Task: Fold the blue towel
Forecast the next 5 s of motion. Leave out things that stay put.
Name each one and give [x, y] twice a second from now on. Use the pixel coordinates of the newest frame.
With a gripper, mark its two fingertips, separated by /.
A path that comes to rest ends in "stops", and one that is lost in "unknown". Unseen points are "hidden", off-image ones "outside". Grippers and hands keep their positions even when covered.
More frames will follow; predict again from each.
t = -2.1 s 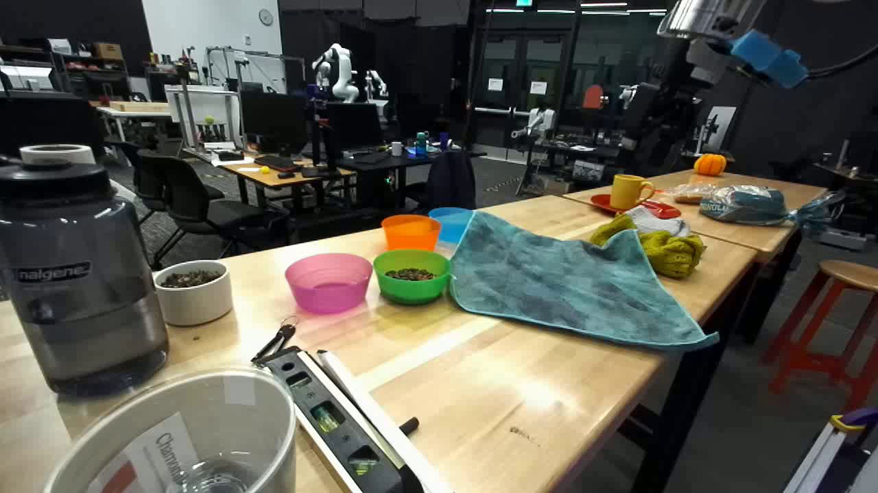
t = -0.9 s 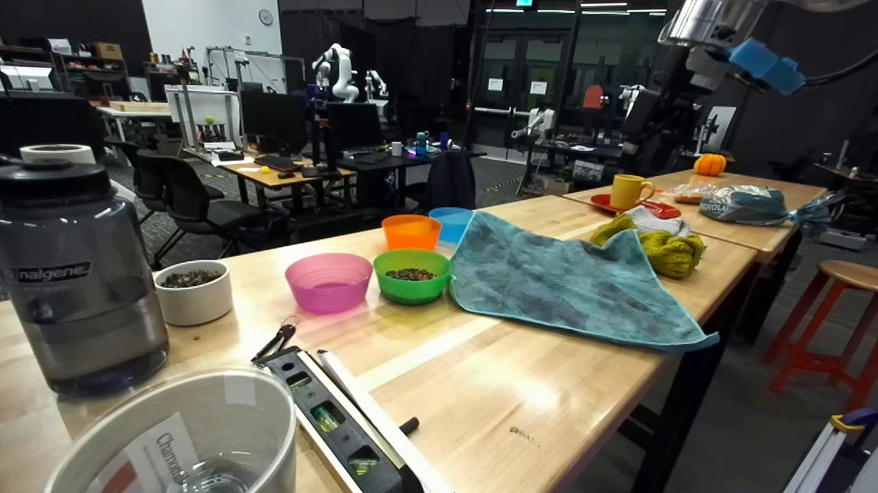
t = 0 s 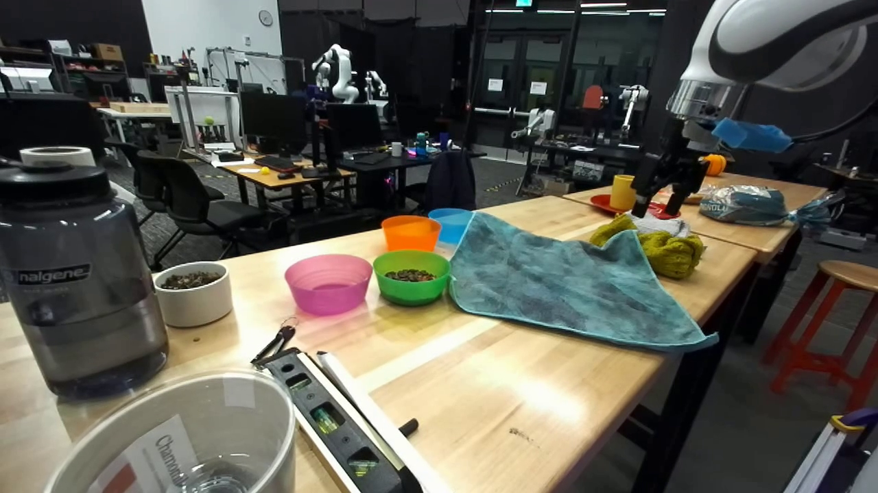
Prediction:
blue towel: [567, 282] [567, 282] [567, 282] [567, 282] [567, 282] [567, 282] [566, 282] [565, 281] [560, 281] [553, 286] [545, 291]
gripper: [668, 216]/[638, 218] [661, 226]/[630, 228] [651, 234]/[619, 235] [642, 235]/[611, 234] [631, 232]/[600, 229] [629, 240]/[600, 238] [617, 244]/[607, 243] [602, 235]/[602, 235] [572, 227]/[571, 227] [528, 222]/[527, 223] [479, 240]/[478, 241]

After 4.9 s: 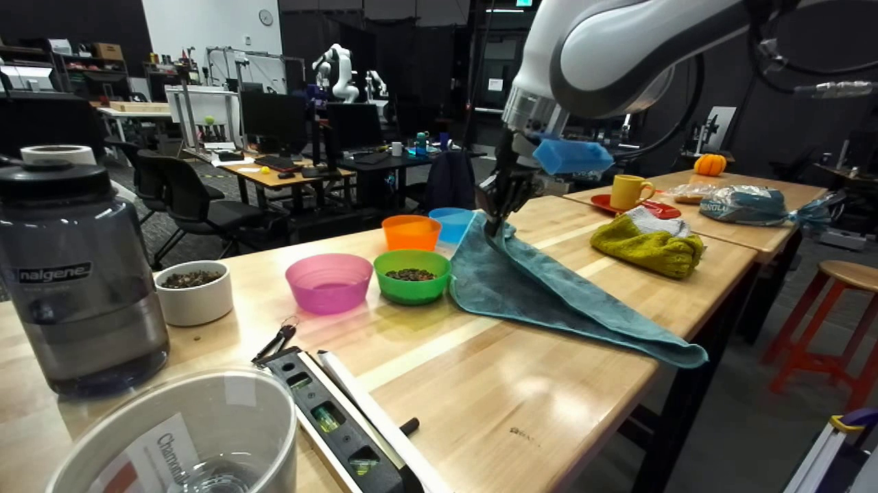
gripper: [492, 234]/[491, 234] [453, 257]/[452, 258] [451, 265]/[443, 268] [475, 244]/[447, 252] [511, 210]/[478, 217] [524, 196]/[501, 205] [509, 201]/[493, 210] [497, 204]/[485, 214] [487, 212]/[478, 220] [479, 217]/[478, 218] [484, 211]/[484, 211]

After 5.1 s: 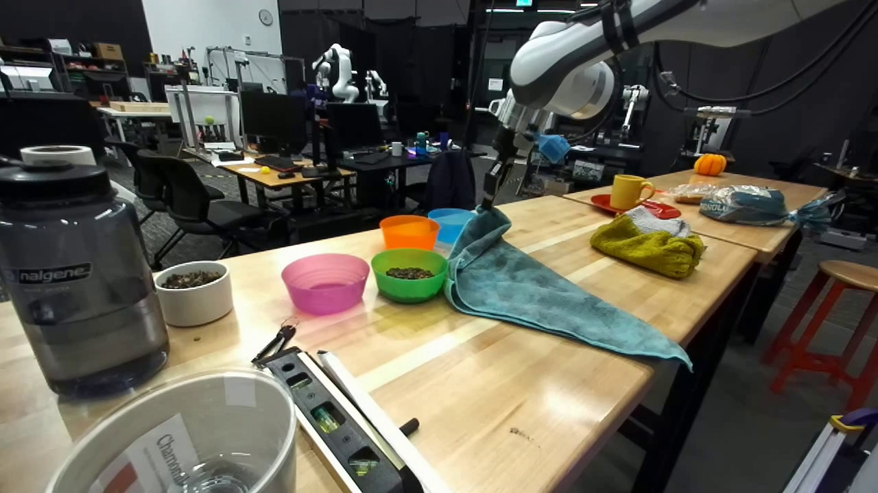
blue towel: [543, 290] [543, 287] [546, 287] [551, 287] [556, 287] [562, 294] [568, 302] [573, 310] stops
gripper: [486, 209]/[486, 209] [502, 196]/[502, 196] [520, 184]/[520, 184] [549, 186]/[549, 186] [578, 202]/[577, 202] [607, 222]/[607, 222] [641, 255]/[641, 256] [666, 290]/[666, 291] [677, 311]/[677, 320] [652, 286]/[649, 303] [605, 276]/[598, 295]

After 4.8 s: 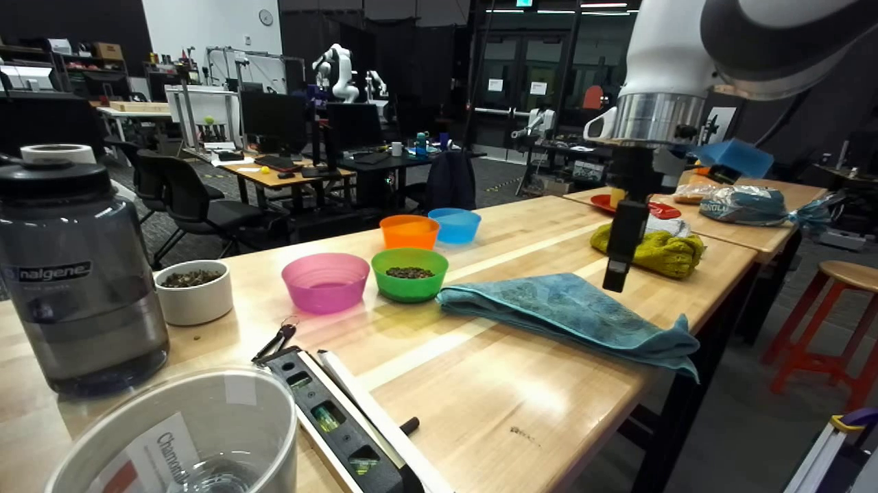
blue towel: [575, 314] [575, 314] [575, 314] [575, 313] [572, 301] [577, 288] stops
gripper: [619, 275]/[613, 292] [591, 285]/[584, 306] [573, 295]/[565, 318] [566, 304]/[557, 326] [569, 290]/[561, 310] [581, 265]/[572, 281] [576, 258]/[566, 272] [597, 278]/[592, 293] [628, 278]/[626, 294] [646, 294]/[647, 309] [646, 299]/[646, 302]

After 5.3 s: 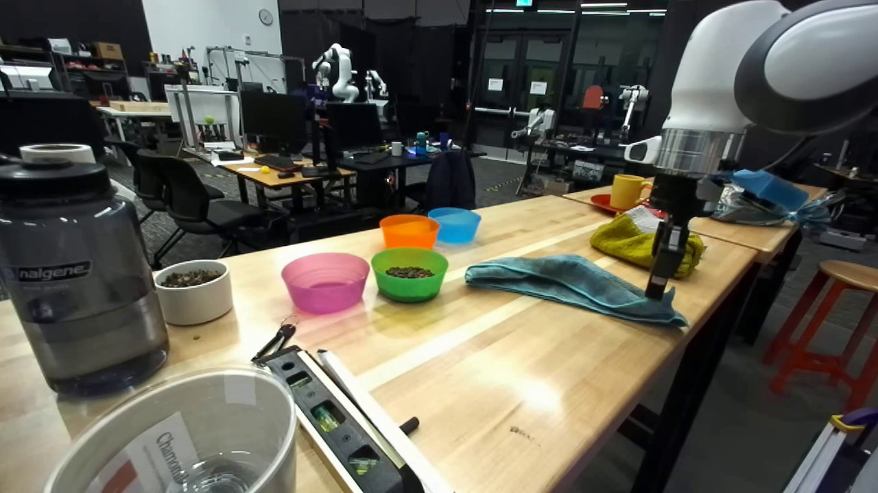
gripper: [652, 299]/[652, 300] [677, 296]/[677, 297] [700, 294]/[700, 294] [704, 289]/[705, 299] [711, 275]/[707, 288] [712, 280]/[697, 285] [711, 288]/[693, 296] [704, 300]/[685, 310] [695, 314]/[676, 326] [697, 324]/[677, 338] [694, 338]/[683, 346]

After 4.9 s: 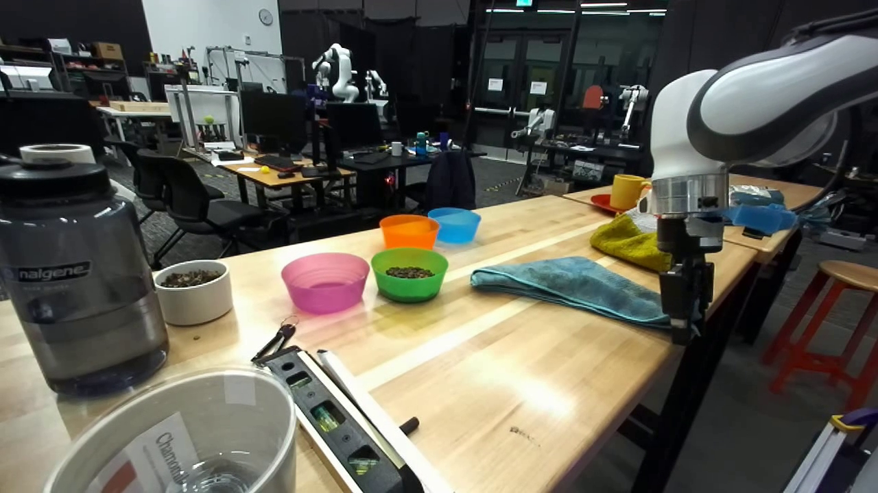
blue towel: [586, 289] [583, 289] [583, 286] [574, 283] [565, 279] [556, 275] [542, 269] [526, 266] [512, 264] [499, 261] [490, 259]
gripper: [695, 336]/[682, 346] [691, 342]/[689, 343] [689, 326]/[689, 327] [675, 303]/[675, 304] [636, 279]/[635, 280] [588, 257]/[588, 258] [552, 245]/[551, 245] [521, 244]/[520, 245] [498, 250]/[498, 252] [477, 250]/[476, 251] [462, 253]/[462, 254]

